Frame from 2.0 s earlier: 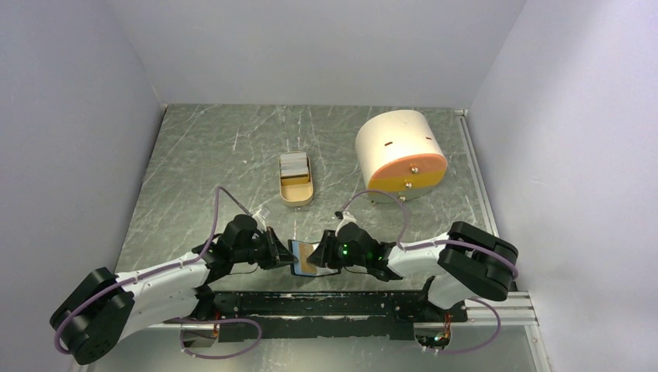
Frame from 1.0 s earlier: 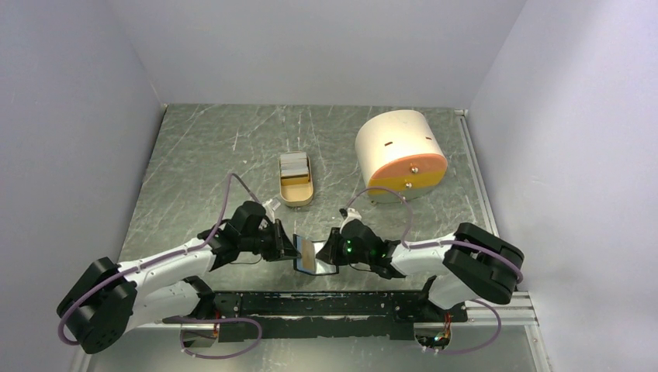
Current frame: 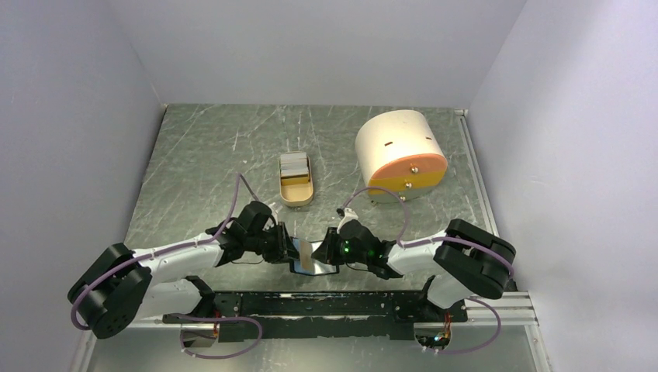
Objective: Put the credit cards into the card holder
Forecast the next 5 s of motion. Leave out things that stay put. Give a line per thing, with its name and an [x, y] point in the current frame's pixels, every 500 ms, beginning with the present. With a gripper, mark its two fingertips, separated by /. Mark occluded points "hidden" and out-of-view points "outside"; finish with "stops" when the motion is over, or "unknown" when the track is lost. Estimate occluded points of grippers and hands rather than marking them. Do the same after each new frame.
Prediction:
black card holder with blue sleeves: [314, 257] [317, 256] [318, 256] [314, 258] [314, 258] [313, 260] [307, 262] [302, 261] stops
orange credit card: [305, 256] [306, 255] [310, 252] [316, 261] [319, 262] [321, 262] [316, 263] [310, 262] stops
robot's left gripper: [298, 259]/[302, 258] [305, 254]/[308, 253] [308, 250]/[308, 250] [302, 252]/[302, 252] [303, 253]/[304, 253] [296, 257]/[296, 257] [290, 261]/[290, 260] [285, 260]/[286, 260] stops
robot's right gripper: [313, 255]/[316, 255] [313, 254]/[317, 254] [316, 252]/[324, 252] [310, 243]/[324, 244] [309, 244]/[324, 245] [311, 215]/[327, 210] [303, 185]/[317, 171] [292, 183]/[298, 164] [292, 185]/[295, 167] [294, 179]/[296, 163] [294, 173]/[296, 161]

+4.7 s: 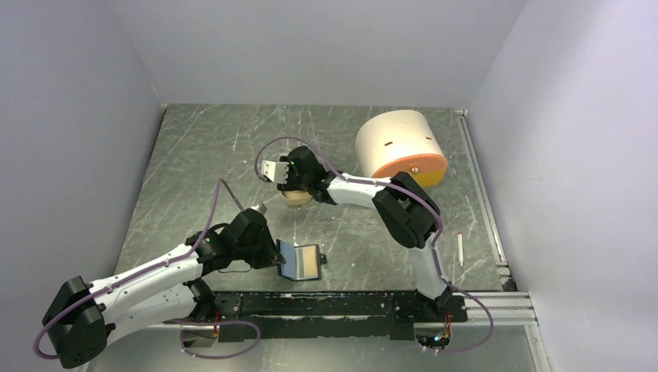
black card holder with blue sleeves: [300, 261] [300, 261] [300, 261] [300, 261] [300, 261] [307, 260] [314, 251] [315, 249] [314, 251] [314, 254] [314, 258]
orange credit card: [308, 262] [308, 262] [308, 262] [309, 262] [309, 261] [317, 261] [324, 252] [327, 248] [329, 248] [328, 252] [328, 256]
orange credit card with black stripe: hidden hidden hidden hidden [293, 177] [299, 176] [310, 194] [318, 226] [322, 249] [322, 252] [322, 255]
robot's left gripper: [284, 260]/[284, 260] [284, 260]/[284, 259] [284, 260]/[284, 259] [284, 260]/[284, 260] [284, 260]/[284, 260] [292, 257]/[292, 257] [299, 253]/[299, 253] [297, 253]/[300, 251] [294, 257]/[294, 257] [293, 264]/[293, 264] [293, 265]/[293, 265]
robot's right gripper: [294, 177]/[296, 162] [294, 173]/[296, 162] [295, 172]/[296, 165] [295, 170]/[296, 166] [295, 169]/[295, 168] [297, 170]/[297, 170] [312, 186]/[312, 186] [332, 236]/[332, 236] [323, 250]/[323, 250] [324, 254]/[324, 254] [323, 255]/[323, 255]

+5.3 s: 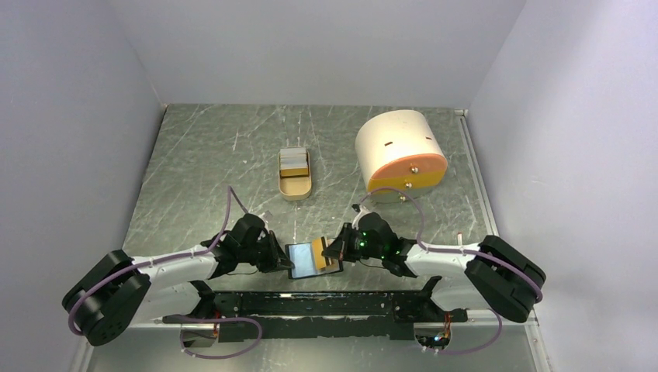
robot's right gripper: [323, 253]/[323, 253] [324, 256]/[324, 256] [324, 252]/[324, 252] [324, 254]/[324, 254] [322, 253]/[322, 253] [320, 254]/[320, 254] [320, 255]/[320, 256] [317, 258]/[318, 258] [315, 258]/[320, 260] [320, 253]/[326, 254] [311, 261]/[317, 261]

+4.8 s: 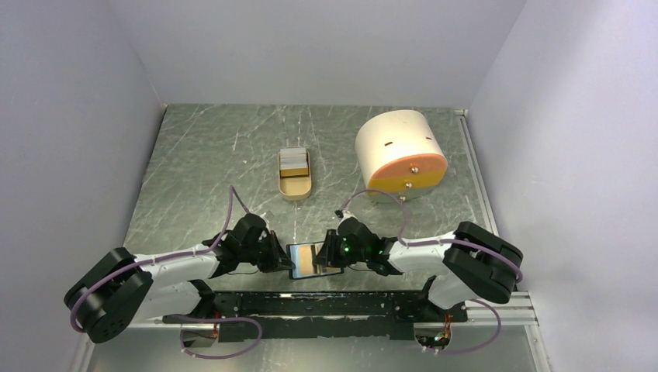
robot's left gripper: [294, 266]/[294, 266] [294, 266]/[294, 266] [294, 265]/[295, 265] [295, 264]/[295, 264] [295, 263]/[297, 262] [297, 260]/[297, 259] [300, 256]/[300, 256] stops

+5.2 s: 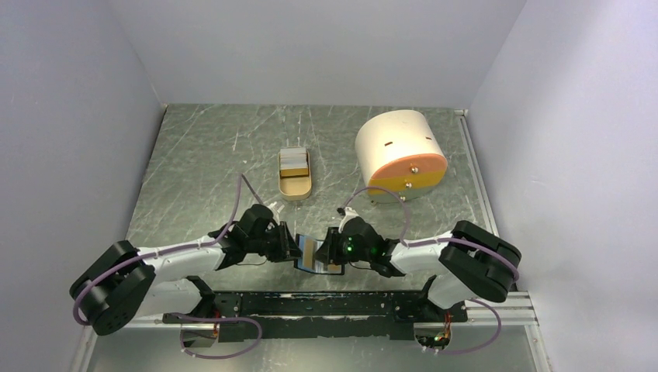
black card holder with blue sleeves: [319, 256] [313, 255] [307, 250] [312, 251] [312, 252] [308, 253] [303, 253] stops
orange credit card: [330, 258] [323, 257] [316, 253] [319, 254] [322, 255] hidden hidden hidden hidden hidden hidden
robot's left gripper: [302, 257]/[304, 256] [300, 256]/[300, 256] [298, 248]/[298, 248] [304, 251]/[304, 250] [300, 254]/[302, 254] [294, 258]/[294, 257] [288, 255]/[288, 254] stops
robot's right gripper: [314, 256]/[319, 256] [311, 257]/[317, 256] [311, 255]/[316, 254] [310, 254]/[315, 253] [328, 252]/[335, 251] [319, 213]/[331, 207] [303, 166]/[318, 151] [295, 173]/[304, 153] stops

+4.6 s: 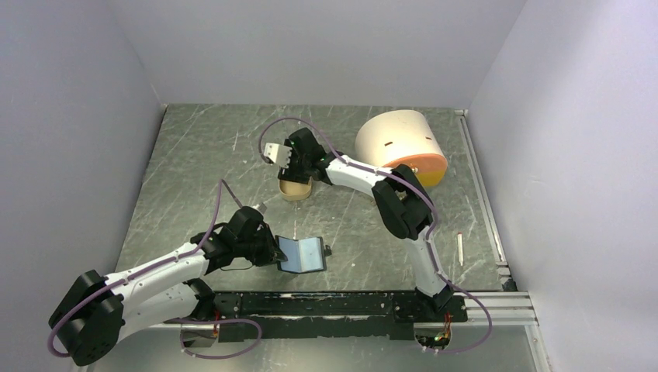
black card holder with blue sleeves: [302, 254] [302, 254] [303, 254] [303, 254] [304, 254] [304, 254] [308, 254] [318, 248] stops
orange credit card with black stripe: hidden hidden hidden hidden [294, 173] [294, 172] [295, 170] [319, 197] [329, 226] [324, 238] [326, 247]
robot's left gripper: [285, 258]/[286, 257] [285, 258]/[286, 258] [286, 258]/[287, 257] [286, 257]/[287, 257] [287, 257]/[287, 257] [287, 257]/[288, 257] [293, 256]/[294, 255] [302, 249]/[303, 249] [296, 257]/[300, 254] [290, 259]/[292, 258] [299, 261]/[300, 261]
robot's right gripper: [296, 174]/[300, 154] [297, 171]/[300, 156] [298, 169]/[300, 157] [298, 167]/[300, 159] [299, 165]/[300, 162] [302, 168]/[302, 168] [306, 168]/[306, 168] [320, 199]/[320, 199] [332, 232]/[332, 232] [323, 243]/[323, 243] [325, 251]/[326, 251]

